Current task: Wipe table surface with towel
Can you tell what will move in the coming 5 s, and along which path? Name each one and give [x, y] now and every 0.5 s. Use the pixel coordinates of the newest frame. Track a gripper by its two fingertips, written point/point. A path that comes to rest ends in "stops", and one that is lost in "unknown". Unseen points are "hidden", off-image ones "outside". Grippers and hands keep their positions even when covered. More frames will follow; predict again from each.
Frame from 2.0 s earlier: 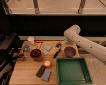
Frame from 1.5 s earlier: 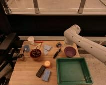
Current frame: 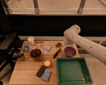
light gray towel: [47, 49] [47, 49] [47, 49] [47, 49] [47, 49] [47, 49] [47, 49] [47, 50] [48, 50] [48, 52] [49, 53]
robot's right gripper: [73, 46]/[64, 46] [71, 45]/[62, 45] [61, 45]/[53, 45] [60, 45]/[51, 45] [56, 45]/[48, 45] [52, 45]/[45, 46] [51, 46]/[44, 47] [51, 47]/[44, 48] [48, 48]/[47, 48] [49, 50]/[48, 50] [49, 51]/[48, 51]

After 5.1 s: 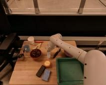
light gray towel: [49, 53] [49, 54] [48, 53] [48, 51] [46, 49] [46, 51] [52, 50] [53, 46] [48, 46] [48, 46] [49, 46]
robot's right gripper: [49, 51]/[48, 51] [49, 52]/[49, 52] [49, 52]/[49, 52] [47, 48]/[47, 48] [47, 47]/[46, 47] [46, 49]/[46, 49] [52, 48]/[52, 48] [53, 45]/[53, 45] [47, 44]/[47, 44] [48, 49]/[47, 49] [53, 49]/[52, 49]

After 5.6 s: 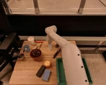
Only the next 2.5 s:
light gray towel: [50, 46] [47, 48] [49, 50] [53, 50] [51, 47] [46, 49]
robot's right gripper: [50, 43]/[50, 44] [46, 46]/[45, 46] [48, 51]/[47, 51] [53, 48]/[52, 48] [50, 45]/[50, 45] [46, 47]/[45, 47]

